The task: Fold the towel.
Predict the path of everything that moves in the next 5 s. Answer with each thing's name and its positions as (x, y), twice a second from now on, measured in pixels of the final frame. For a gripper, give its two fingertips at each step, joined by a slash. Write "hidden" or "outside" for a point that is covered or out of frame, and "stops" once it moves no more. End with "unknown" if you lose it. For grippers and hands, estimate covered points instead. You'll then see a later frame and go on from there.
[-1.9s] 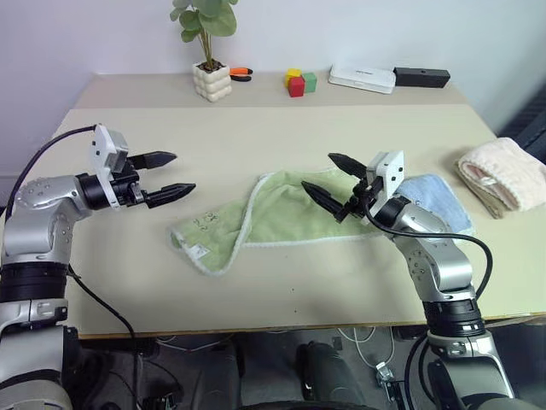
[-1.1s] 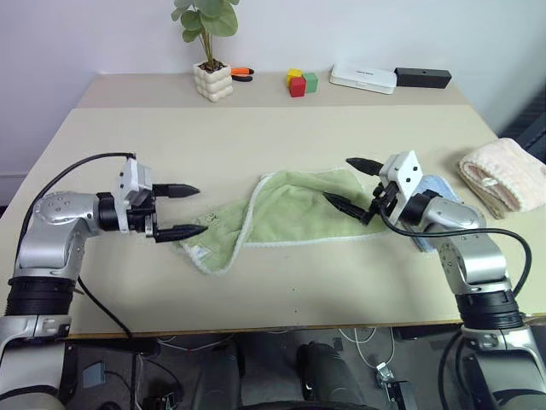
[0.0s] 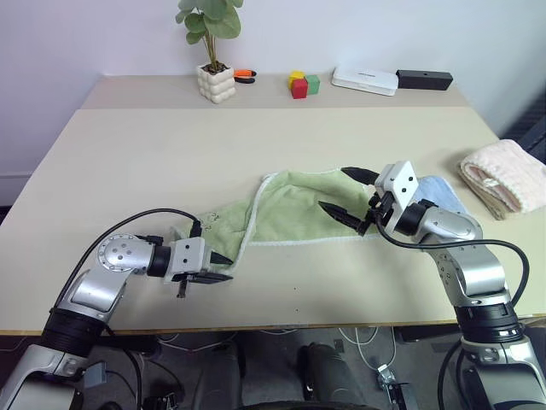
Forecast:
green towel with white trim: (283, 215) (281, 219) (277, 222) (273, 223) (273, 221) (273, 212) (261, 181) (251, 157) (256, 181) (265, 217) (265, 217)
left gripper: (233, 262)/(233, 278) (218, 270)/(219, 274) (218, 281)/(219, 285) (218, 284)/(219, 288) (212, 268)/(214, 272) (181, 188)/(184, 191) (162, 122)/(164, 126) (148, 105)/(151, 108) (150, 151)/(152, 155) (154, 211)/(156, 215) (162, 213)/(164, 217)
right gripper: (340, 169)/(318, 202) (362, 137)/(332, 161) (351, 143)/(324, 163) (340, 157)/(324, 175) (332, 167)/(329, 171) (345, 152)/(343, 155) (348, 124)/(346, 127) (352, 120)/(350, 122) (355, 162)/(350, 172) (357, 214)/(348, 234) (357, 217)/(349, 242)

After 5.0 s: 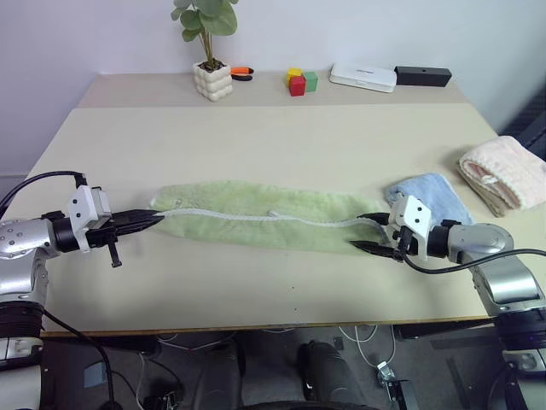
green towel with white trim: (265, 217) (265, 217) (263, 220) (249, 138) (249, 159) (255, 197) (255, 204) (258, 209) stops
left gripper: (162, 213)/(164, 217) (164, 218)/(166, 223) (155, 235)/(157, 239) (120, 94)/(122, 98) (127, 127)/(129, 131) (137, 193)/(139, 197) (130, 182)/(133, 186) (147, 179)/(148, 182) (160, 181)/(162, 184) (163, 182)/(165, 184) (152, 176)/(172, 193)
right gripper: (357, 217)/(349, 242) (358, 226)/(353, 235) (360, 233)/(357, 237) (367, 99)/(364, 102) (363, 136)/(361, 139) (368, 189)/(366, 192) (371, 188)/(368, 191) (366, 189)/(363, 193) (361, 192)/(358, 195) (358, 193)/(355, 196) (364, 183)/(347, 207)

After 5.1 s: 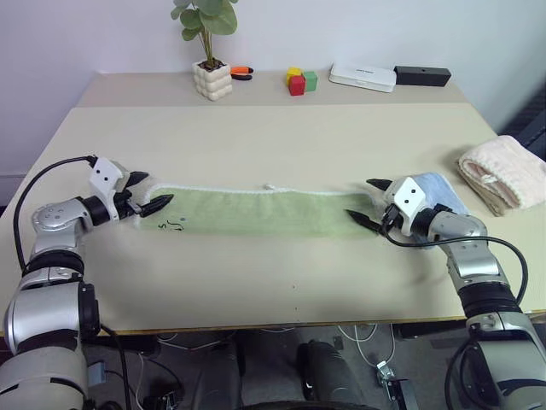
green towel with white trim: (259, 213) (259, 213) (259, 213) (259, 214) (259, 214) (259, 214) (259, 214) (259, 214) (259, 214) (273, 209) (252, 209)
left gripper: (149, 174)/(173, 196) (186, 163)/(200, 175) (224, 151)/(226, 154) (181, 176)/(183, 179) (188, 173)/(190, 176) (173, 157)/(194, 179) (199, 196)/(204, 231) (197, 196)/(202, 231) (190, 194)/(197, 228) (181, 185)/(191, 217) (171, 181)/(183, 213)
right gripper: (366, 180)/(346, 210) (335, 176)/(323, 191) (305, 171)/(301, 173) (334, 186)/(331, 189) (343, 184)/(340, 185) (349, 196)/(352, 202) (365, 222)/(368, 233) (358, 209)/(367, 238) (363, 217)/(363, 223) (378, 184)/(378, 188) (283, 196)/(281, 199)

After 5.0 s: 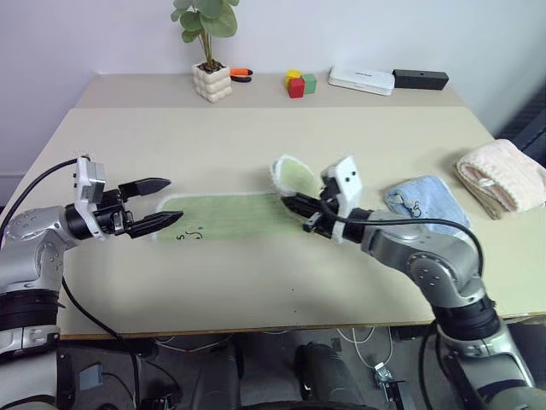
green towel with white trim: (252, 209) (236, 211) (233, 212) (233, 212) (233, 213) (226, 214) (226, 214) (226, 214) (226, 214) (229, 214) (231, 213)
left gripper: (171, 181)/(183, 213) (163, 185)/(177, 218) (164, 183)/(179, 215) (166, 180)/(182, 214) (174, 169)/(191, 199) (189, 170)/(204, 195) (183, 174)/(198, 200) (178, 179)/(193, 202) (144, 181)/(160, 191) (157, 225)/(160, 225) (160, 217)/(162, 234)
right gripper: (283, 196)/(281, 199) (244, 219)/(241, 222) (238, 224)/(235, 226) (237, 214)/(229, 224) (253, 152)/(228, 160) (258, 184)/(256, 188) (258, 196)/(255, 199) (266, 181)/(249, 196) (274, 153)/(249, 182) (279, 167)/(269, 214) (281, 166)/(269, 212)

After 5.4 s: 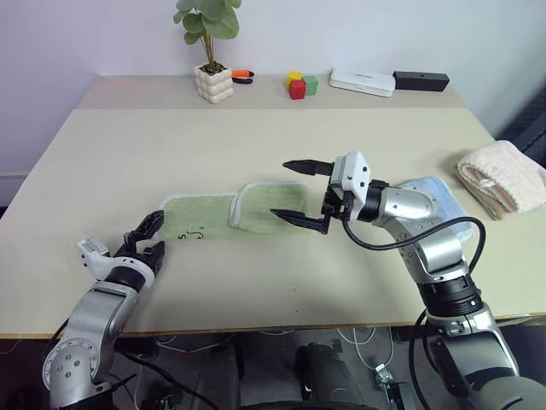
green towel with white trim: (233, 213) (224, 207) (224, 202) (250, 203) (258, 205) stops
left gripper: (163, 210)/(164, 242) (155, 192)/(157, 211) (169, 167)/(171, 171) (267, 195)/(269, 198) (283, 214)/(291, 222) (280, 206)/(291, 226) (256, 165)/(260, 172) (255, 168)/(257, 171) (241, 178)/(243, 181) (238, 180)/(240, 183) (228, 181)/(229, 184)
right gripper: (282, 164)/(270, 209) (303, 169)/(291, 213) (322, 176)/(312, 217) (331, 175)/(318, 215) (335, 174)/(320, 213) (332, 160)/(315, 198) (306, 143)/(300, 153) (274, 173)/(271, 176) (275, 187)/(272, 190) (276, 187)/(273, 189) (285, 174)/(264, 185)

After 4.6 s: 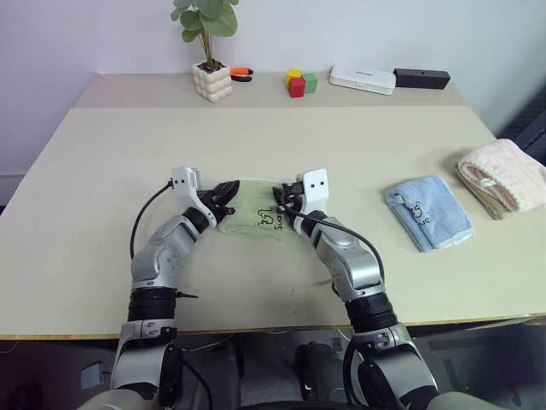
green towel with white trim: (258, 208) (258, 208) (259, 208) (265, 208) (239, 192) (198, 168) (146, 169) (119, 177) (100, 184) (102, 185) (108, 183)
left gripper: (238, 180)/(240, 183) (224, 182)/(225, 184) (230, 198)/(221, 212) (245, 209)/(243, 214) (222, 194)/(222, 196) (183, 171)/(184, 175) (137, 174)/(139, 177) (114, 186)/(116, 189) (98, 193)/(99, 201) (126, 194)/(124, 213) (185, 198)/(183, 208)
right gripper: (276, 186)/(272, 188) (288, 170)/(261, 183) (282, 169)/(253, 186) (283, 169)/(254, 188) (293, 172)/(268, 196) (302, 178)/(286, 211) (309, 183)/(293, 217) (314, 190)/(299, 224) (317, 195)/(303, 229) (316, 192)/(303, 226) (314, 196)/(302, 231)

